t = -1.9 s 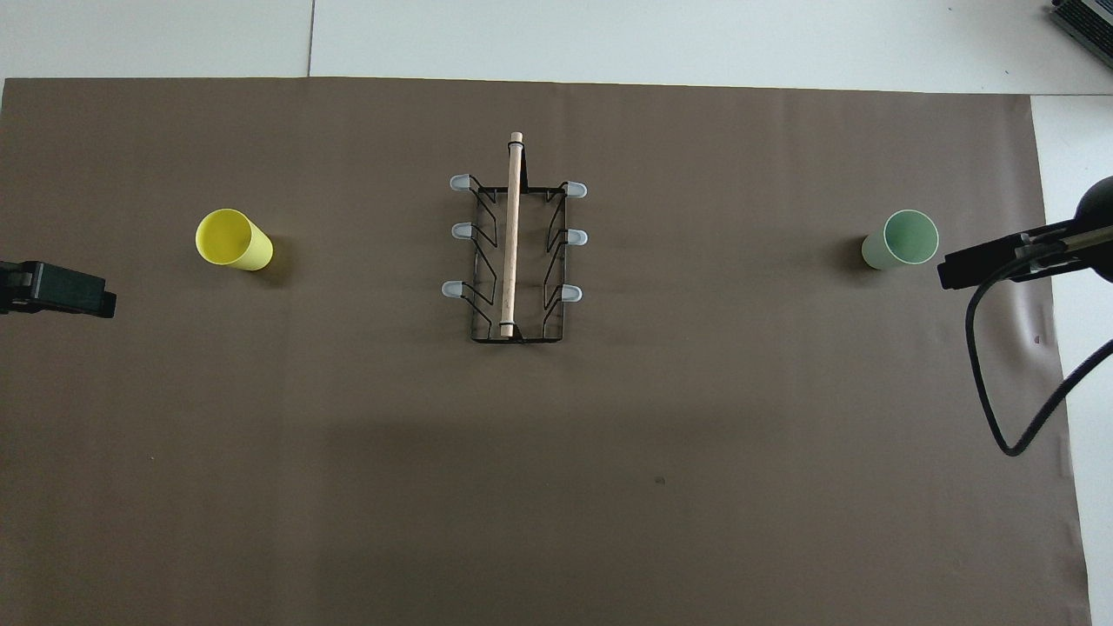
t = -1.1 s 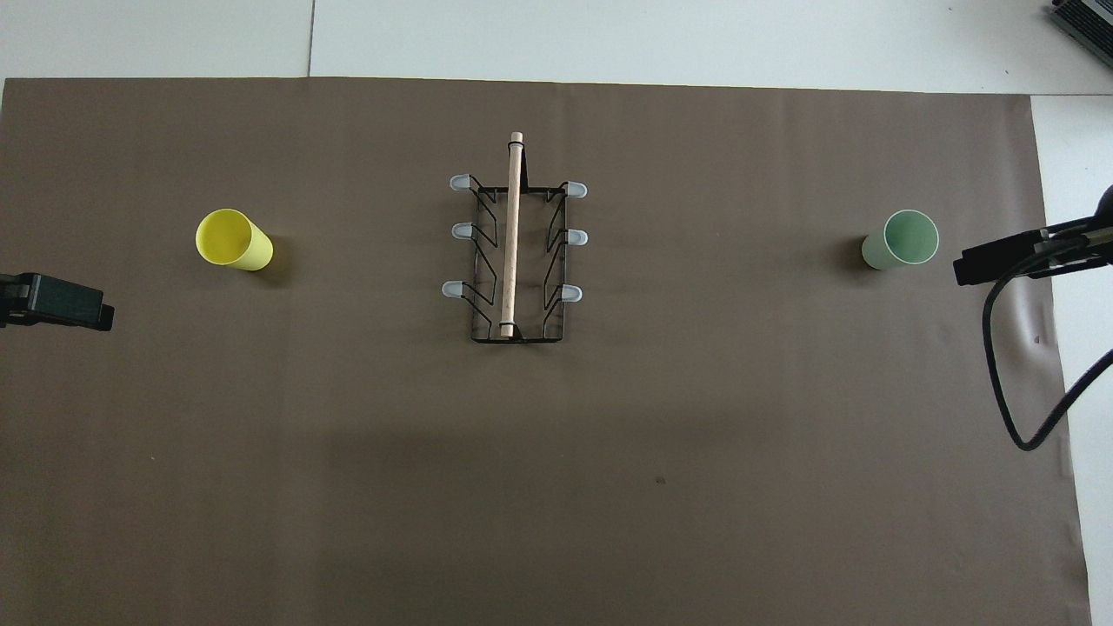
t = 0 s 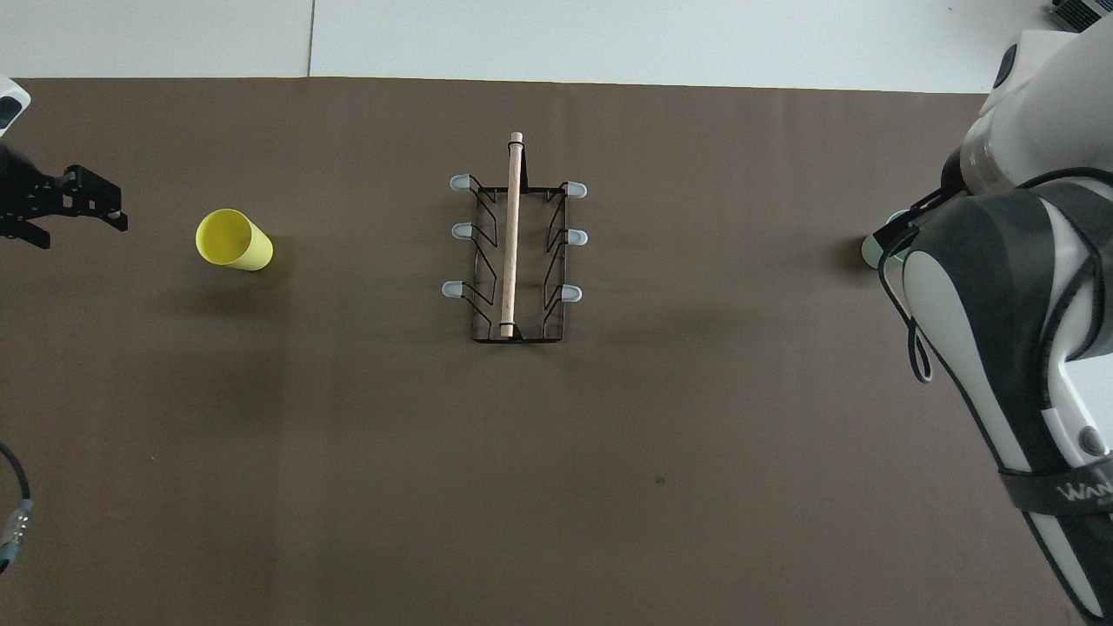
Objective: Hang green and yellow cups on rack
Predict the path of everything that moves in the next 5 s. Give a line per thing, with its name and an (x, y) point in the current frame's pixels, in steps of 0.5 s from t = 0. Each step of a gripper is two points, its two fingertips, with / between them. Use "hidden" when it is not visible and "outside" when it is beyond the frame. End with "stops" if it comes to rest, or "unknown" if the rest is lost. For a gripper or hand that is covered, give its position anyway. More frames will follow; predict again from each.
pale green cup: (901, 240) hidden hidden (901, 240) (901, 240) (901, 240) (905, 236) (909, 237) (915, 240) (933, 245) (937, 239)
robot's left gripper: (119, 223)/(47, 241) (143, 205)/(101, 251) (140, 219)/(137, 283) (135, 229)/(134, 295) (157, 227)/(151, 291) (137, 219)/(137, 285) (117, 216)/(126, 283) (129, 221)/(148, 282) (175, 236)/(194, 296) (193, 224)/(215, 282) (210, 218)/(235, 274)
robot's right gripper: (977, 188)/(898, 236) (965, 158)/(923, 230) (977, 160)/(966, 239) (855, 185)/(870, 253) (807, 197)/(822, 258) (842, 212)/(858, 269) (859, 208)/(882, 261) (871, 214)/(897, 267) (893, 220)/(919, 272) (917, 229)/(937, 266) (914, 223)/(932, 255)

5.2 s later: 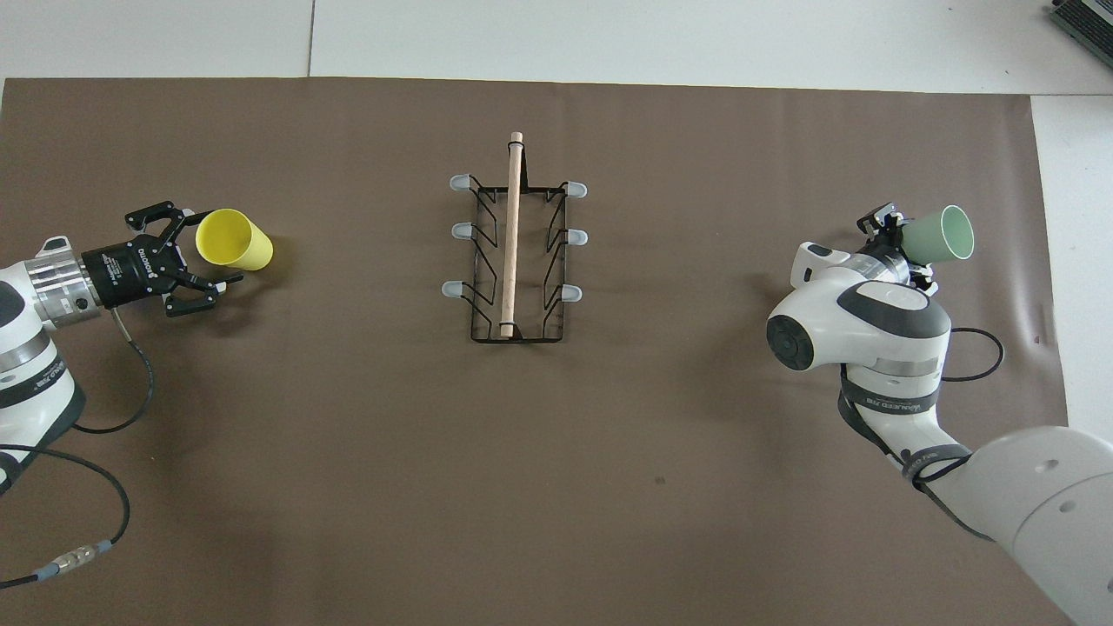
yellow cup: (233, 240) (233, 240) (235, 228) (240, 207) (214, 195) (214, 196) (249, 203) (275, 209) hidden (343, 212) (370, 234)
pale green cup: (936, 235) (924, 225) hidden (765, 262) (723, 229) (693, 223) (635, 251) (588, 274) (572, 285) (561, 291) (563, 288)
robot's left gripper: (213, 216)/(239, 271) (232, 214)/(260, 267) (244, 210)/(266, 249) (248, 183)/(265, 228) (226, 163)/(229, 213) (205, 158)/(189, 205) (232, 157)/(200, 200) (278, 177)/(239, 216) (309, 183)/(271, 224) (365, 195)/(324, 236) (399, 222)/(358, 260)
robot's right gripper: (913, 217)/(930, 249) (894, 205)/(905, 243) (832, 235)/(826, 276) (737, 241)/(717, 278) (682, 188)/(660, 225) (684, 159)/(663, 201) (626, 206)/(603, 247) (580, 229)/(555, 266) (558, 248)/(535, 282) (553, 256)/(530, 289) (572, 248)/(534, 300)

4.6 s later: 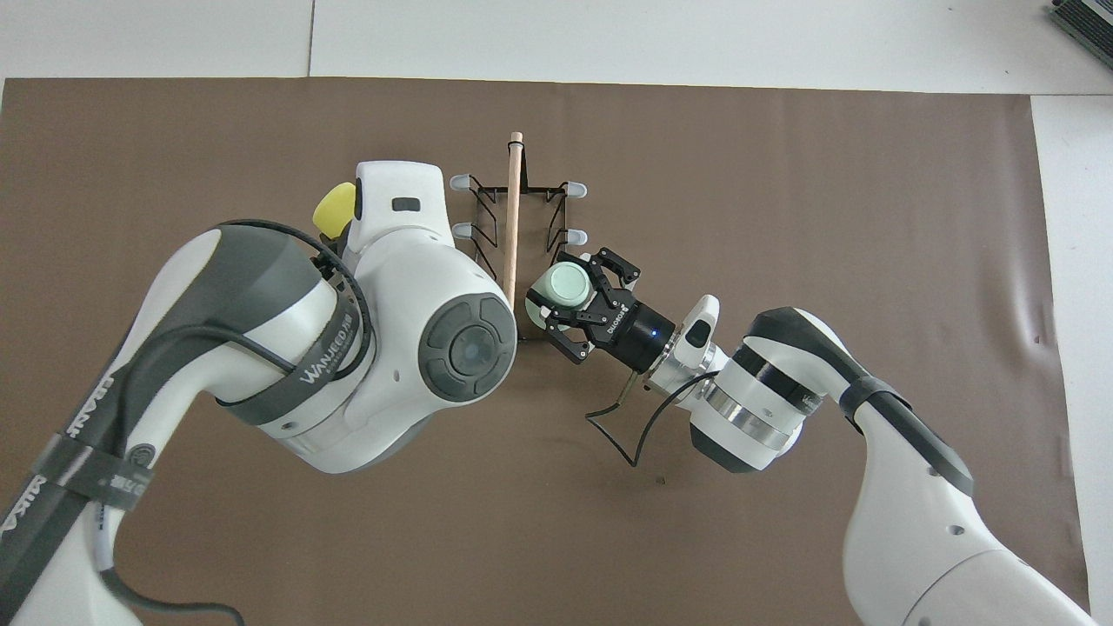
yellow cup: (343, 212) (375, 237) (407, 262) (401, 256) (418, 268) (428, 275) (446, 283) (463, 290) stops
robot's left gripper: (373, 197)/(332, 237) (404, 227)/(363, 264) (424, 240)/(384, 276) (416, 231)/(376, 268) (429, 244)/(390, 279) (443, 252)/(403, 287) (451, 254)/(408, 294) (466, 249)/(412, 302) (390, 204)/(336, 269) (290, 158)/(235, 221) (206, 160)/(148, 215)
robot's right gripper: (555, 255)/(529, 291) (574, 247)/(536, 299) (598, 240)/(564, 297) (693, 223)/(665, 283) (778, 205)/(762, 272) (825, 227)/(823, 294) (857, 245)/(857, 311) (891, 243)/(868, 309) (893, 263)/(851, 314) (901, 267)/(849, 306) (942, 251)/(873, 279)

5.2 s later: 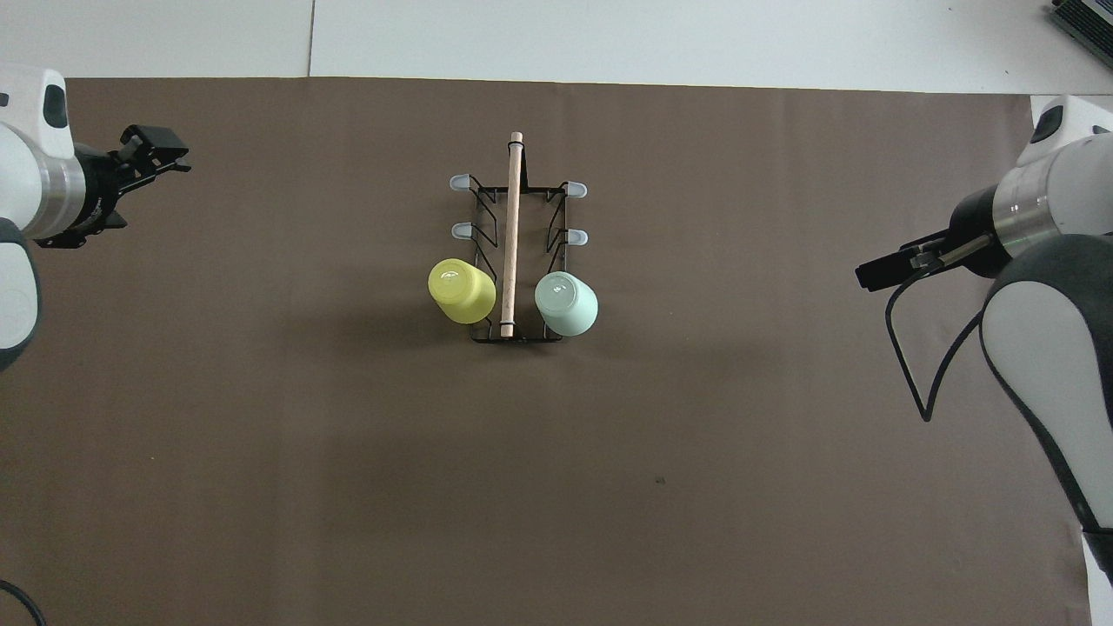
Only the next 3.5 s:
robot's left gripper: (176, 163)/(117, 216) (102, 195)/(33, 236) (68, 234)/outside (121, 296)/(25, 301) (139, 319)/(44, 319) (124, 319)/(25, 321) stops
robot's right gripper: (937, 249)/(865, 276) (966, 250)/(891, 273) (971, 248)/(896, 270) (989, 236)/(908, 255) stops

